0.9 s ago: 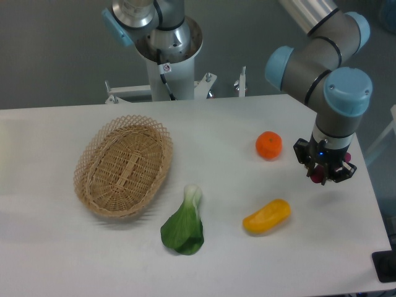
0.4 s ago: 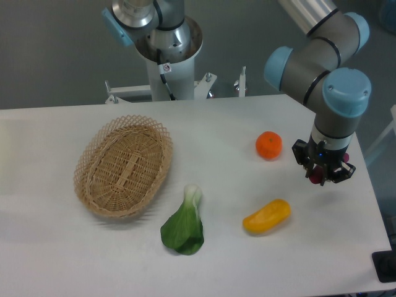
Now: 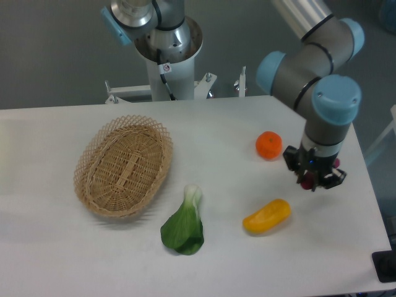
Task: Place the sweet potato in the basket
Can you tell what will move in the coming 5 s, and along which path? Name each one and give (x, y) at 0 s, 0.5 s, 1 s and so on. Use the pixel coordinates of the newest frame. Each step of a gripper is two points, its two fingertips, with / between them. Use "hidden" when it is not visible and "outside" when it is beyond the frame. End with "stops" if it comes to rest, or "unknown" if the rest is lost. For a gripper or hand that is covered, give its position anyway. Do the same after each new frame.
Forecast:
purple sweet potato: (321, 173) (270, 192) (210, 193) (160, 180) (146, 171) (126, 164) (115, 176) (114, 179) stops
gripper: (316, 187)/(304, 180) (266, 207)/(254, 201) (201, 211)/(191, 203) (145, 194)/(136, 185) (133, 183)/(125, 175) (110, 177)/(103, 168) (107, 179)/(98, 166) (111, 190)/(94, 166) (200, 191)/(174, 172) (286, 184)/(255, 166) (335, 179)/(302, 159)

